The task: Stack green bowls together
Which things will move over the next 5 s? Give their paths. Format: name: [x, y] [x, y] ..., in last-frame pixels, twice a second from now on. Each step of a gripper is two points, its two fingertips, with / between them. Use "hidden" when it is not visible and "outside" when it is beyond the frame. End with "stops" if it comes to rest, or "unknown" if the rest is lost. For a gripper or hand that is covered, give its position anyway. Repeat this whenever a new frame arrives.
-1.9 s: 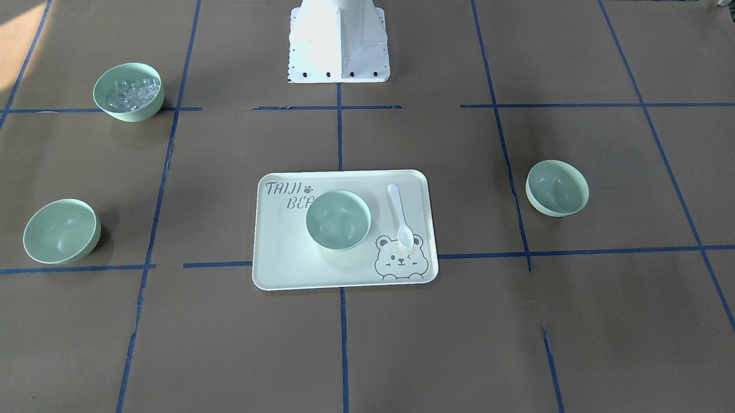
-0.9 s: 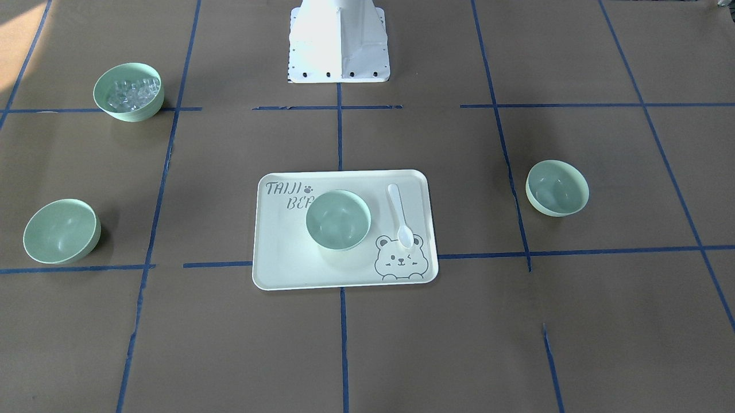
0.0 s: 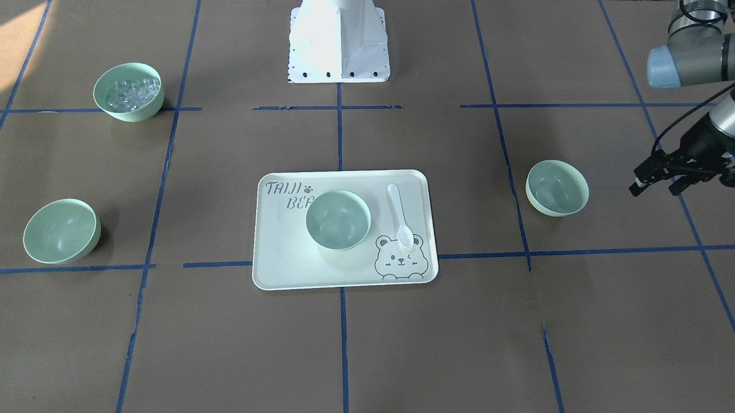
green bowl: [557, 188] [557, 188] [557, 188] [557, 188] [553, 182] [546, 186] [525, 201] [476, 203] [430, 195] [397, 197] [366, 200]
robot's left gripper: [673, 193]/[636, 193] [616, 195]/[581, 199] [591, 189]/[559, 193] [584, 187]/[564, 189] [572, 185]/[569, 186] [576, 183]/[573, 183] [547, 198]/[545, 199] [492, 194]/[490, 195] [449, 184]/[447, 185] [411, 187]/[409, 188] [388, 191]/[386, 192]
robot's right gripper: outside outside outside outside outside outside outside [25, 226]/outside [54, 223]/[12, 227] [51, 228]/[35, 229] [43, 229]/[40, 229]

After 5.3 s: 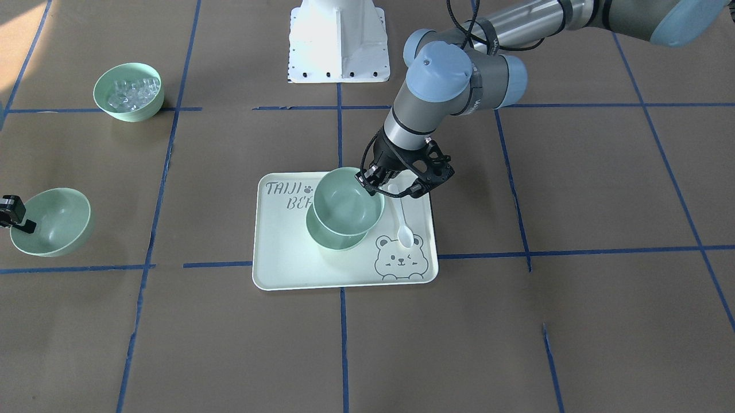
green bowl: [348, 202] [343, 210] [338, 218] stops
green bowl: [52, 223] [49, 221] [47, 221] [71, 222] [150, 208] [248, 188] [302, 186] [324, 196] [343, 206] [340, 210] [339, 212]
robot's left gripper: [373, 191]/[371, 192] [367, 199]/[365, 200] [374, 203]/[356, 211] [410, 197]/[375, 210] [479, 192]/[436, 202] [556, 195]/[507, 202] [620, 200]/[568, 204] [691, 196]/[635, 195] [727, 192]/[670, 191] [732, 192]/[674, 191] outside/[679, 189]
robot's right gripper: [35, 229]/[33, 229] [29, 229]/[27, 230] [30, 228]/[28, 229] [47, 232]/[45, 232] [130, 215]/[128, 215] [234, 195]/[232, 195] [283, 189]/[281, 190] [301, 204]/[298, 204] [313, 210]/[310, 211] [322, 209]/[295, 210] [297, 216]/[251, 217]

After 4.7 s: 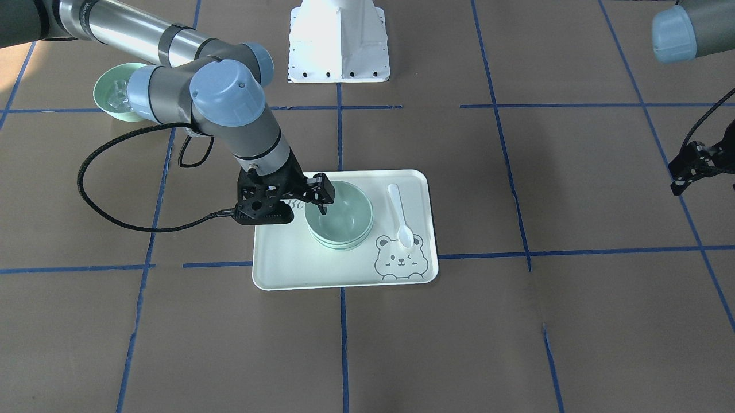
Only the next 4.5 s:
robot's left gripper: [734, 192]/[676, 191] outside/[694, 182] outside outside stops
robot's right gripper: [321, 211]/[279, 213] [247, 210]/[199, 216] [100, 197]/[48, 210] outside outside outside stops

